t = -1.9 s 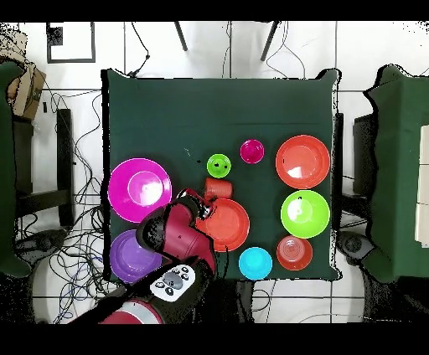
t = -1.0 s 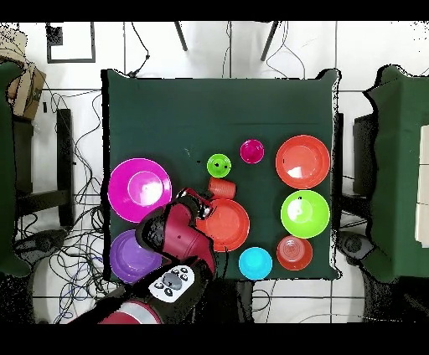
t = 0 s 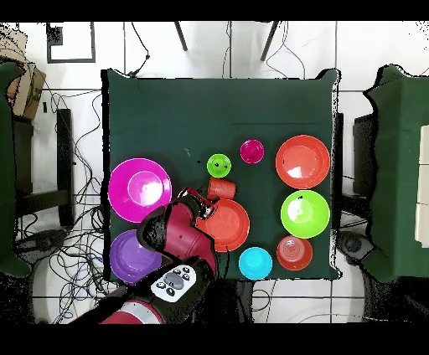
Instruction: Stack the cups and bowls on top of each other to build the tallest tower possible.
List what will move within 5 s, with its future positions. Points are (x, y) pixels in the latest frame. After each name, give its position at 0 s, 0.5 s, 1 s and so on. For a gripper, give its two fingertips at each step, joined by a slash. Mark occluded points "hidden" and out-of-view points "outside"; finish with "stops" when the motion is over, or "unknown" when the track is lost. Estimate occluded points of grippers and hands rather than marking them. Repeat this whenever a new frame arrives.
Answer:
red ribbed cup: (222, 188) (223, 189) (225, 189) (226, 189) (228, 189) (232, 189) (231, 187) (226, 183) (223, 182) (224, 183) (234, 185)
large orange-red bowl: (223, 225) (223, 225) (223, 225) (223, 225) (223, 225) (223, 225) (227, 226) (239, 230) stops
small blue bowl: (255, 263) (255, 263) (255, 263) (255, 263) (255, 263) (255, 263) (256, 264) (259, 268) (262, 271) stops
gripper: (210, 187)/(220, 194) (214, 186)/(224, 194) (217, 187)/(227, 195) (217, 187)/(227, 195) (221, 186)/(231, 194) (226, 189)/(235, 197) (227, 189)/(236, 197) (232, 192)/(232, 192) (231, 190)/(231, 190) (232, 192)/(232, 192) (245, 195)/(245, 195)

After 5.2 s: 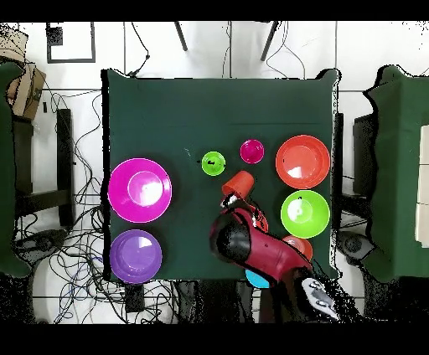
red ribbed cup: (239, 186) (227, 188) (221, 185) (226, 188) (227, 190) (230, 186) (228, 184) (229, 181) (229, 182) (231, 184) (234, 183)
gripper: (247, 196)/(247, 196) (234, 196)/(234, 196) (229, 193)/(229, 193) (233, 196)/(233, 196) (234, 198)/(234, 198) (238, 194)/(238, 194) (236, 191)/(236, 191) (237, 188)/(237, 188) (238, 188)/(238, 188) (238, 192)/(238, 192) (243, 190)/(243, 190)

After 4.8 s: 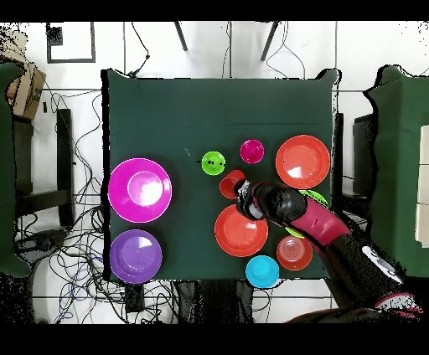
red ribbed cup: (233, 184) (235, 182) (234, 179) (237, 177) (239, 176) stops
gripper: (242, 191)/(242, 191) (242, 188)/(242, 188) (236, 182)/(244, 190) (236, 184)/(244, 191) (240, 181)/(248, 188) (246, 175)/(256, 183) (229, 180)/(240, 187) (211, 186)/(222, 192) (205, 190)/(217, 196) (195, 189)/(207, 195) (189, 191)/(200, 198)

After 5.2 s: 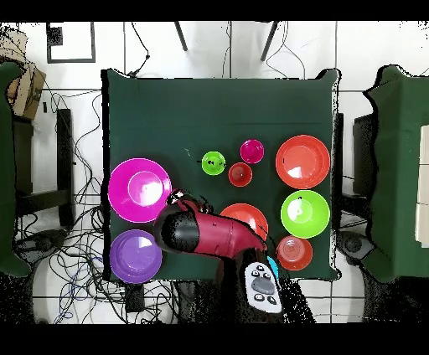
gripper: (189, 191)/(200, 199) (188, 194)/(199, 201) (181, 193)/(192, 200) (179, 186)/(190, 194) (175, 182)/(185, 190) (174, 177)/(185, 186) (180, 177)/(190, 185) (182, 180)/(191, 188) (178, 178)/(188, 186) (178, 173)/(188, 181) (173, 172)/(183, 181)

